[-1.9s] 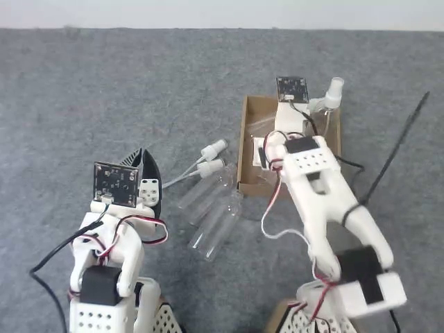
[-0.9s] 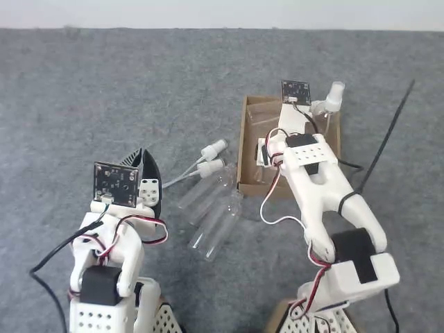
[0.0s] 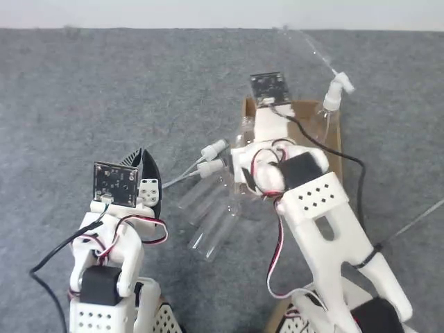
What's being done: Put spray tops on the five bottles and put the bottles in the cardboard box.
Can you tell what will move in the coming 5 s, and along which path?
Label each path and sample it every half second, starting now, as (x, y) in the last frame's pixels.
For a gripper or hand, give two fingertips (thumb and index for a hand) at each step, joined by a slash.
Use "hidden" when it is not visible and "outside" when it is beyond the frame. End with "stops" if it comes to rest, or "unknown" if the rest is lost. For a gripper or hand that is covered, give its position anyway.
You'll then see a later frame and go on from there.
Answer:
clear plastic bottle: (244, 160) (210, 184) (209, 186) (205, 187) (209, 186) (210, 186) (211, 186) (213, 189) stops
clear plastic bottle: (305, 47) (305, 47) (289, 60) (289, 59) (292, 56) stops
white spray top with tube: (333, 71) (333, 74) (322, 87) stops
left gripper: (141, 148)/(146, 148) (141, 148)/(146, 148) (141, 148)/(146, 148) (141, 148)/(146, 148) (142, 149)/(146, 149) (139, 150)/(144, 150) (121, 165)/(126, 165) (121, 185)/(126, 185) (123, 191)/(127, 191) (123, 195)/(128, 195) (123, 196)/(128, 196)
right gripper: (233, 161)/(259, 158) (198, 186)/(223, 178) (196, 186)/(223, 179) (219, 177)/(248, 169) (289, 187)/(314, 181) (324, 207)/(339, 205) (326, 225)/(340, 224) (326, 227)/(340, 226) stops

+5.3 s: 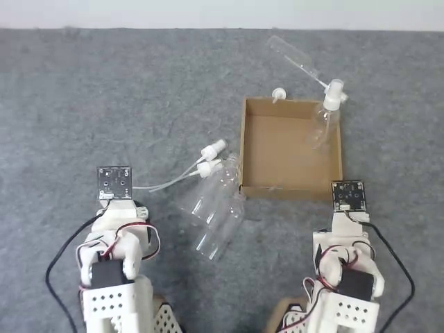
clear plastic bottle: (293, 56) (293, 56) (293, 56) (293, 56) (291, 56) (303, 80) (336, 140) (369, 201) (373, 204) stops
white spray top with tube: (323, 84) (323, 84) (323, 84) (323, 84) (322, 82) (333, 89) (365, 112) (398, 136) (394, 151) (369, 139) (369, 139)
white spray top with tube: (278, 95) (278, 95) (278, 95) (278, 95) (282, 91) (270, 98) (227, 127) (185, 157) stops
hand on the left: outside outside outside outside (259, 94)/(235, 83) (254, 77)/(225, 71) (247, 76)/(216, 81) (239, 75)/(206, 92) outside outside outside
hand on the right: outside outside outside outside (350, 92)/(342, 81) (332, 86)/(328, 82) (368, 107)/(354, 109) (404, 128)/(381, 135) (409, 148)/(389, 150) outside outside

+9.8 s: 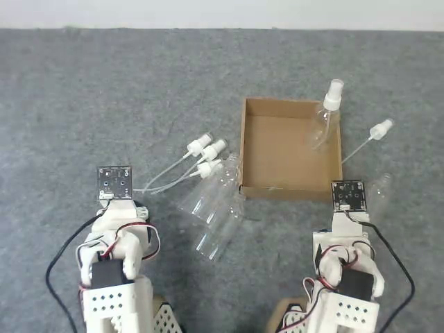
white spray top with tube: (369, 139) (369, 139) (369, 139) (369, 139) (369, 139) (369, 139) (369, 139) (370, 139) (374, 140) (378, 141) (350, 140)
right gripper: (325, 230)/(339, 229) (325, 230)/(339, 229) (325, 230)/(339, 229) (325, 230)/(339, 229) (334, 213)/(347, 213) (362, 174)/(374, 176) (394, 143)/(411, 148) (394, 123)/(411, 130) (389, 123)/(402, 130) (383, 124)/(394, 129) (351, 121)/(362, 125)

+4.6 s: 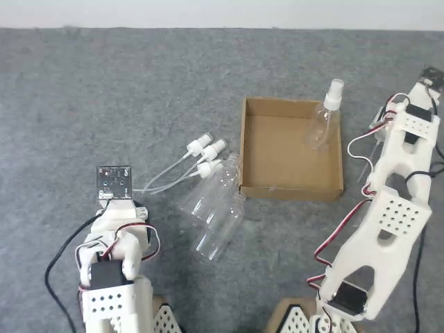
white spray top with tube: (379, 142) (343, 139) (307, 137) (260, 137) (200, 142) (193, 145) (191, 153) (187, 163) (180, 169) stops
white spray top with tube: (185, 157) (185, 157) (185, 157) (185, 157) (185, 157) (185, 157) (185, 157) (181, 152) (176, 144) stops
right gripper: (382, 124)/(392, 129) (343, 120)/(355, 124) (304, 116)/(317, 118) (253, 116)/(267, 116) (190, 126)/(203, 124) (185, 129)/(198, 128) (186, 138)/(198, 138) (186, 143)/(201, 145) (183, 142)/(205, 145) (203, 151)/(227, 142) (340, 153)/(366, 151)

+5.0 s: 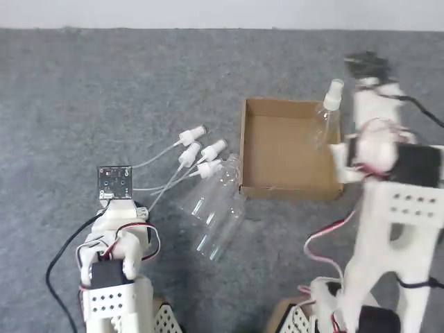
clear plastic bottle: (373, 204) (373, 204) (373, 204) (377, 202) (381, 199) (400, 213) (405, 219) (404, 218) (399, 214) stops
white spray top with tube: (176, 144) (176, 144) (176, 144) (176, 144) (176, 144) (176, 144) (170, 146) (147, 157) (130, 180) stops
left gripper: (123, 196)/(128, 196) (116, 190)/(121, 191) (108, 185)/(114, 187) (121, 160)/(134, 168) (135, 136)/(153, 150) (174, 132)/(189, 145) (175, 133)/(186, 143) (151, 141)/(159, 146) (120, 159)/(130, 160) (119, 161)/(129, 161) (119, 164)/(129, 163)
right gripper: (340, 153)/(366, 151) (352, 169)/(379, 173) (365, 186)/(393, 194) (366, 193)/(394, 196) (368, 200)/(395, 198) (389, 223)/(412, 213) (394, 228)/(417, 219) (392, 227)/(415, 218) (384, 224)/(409, 215) stops

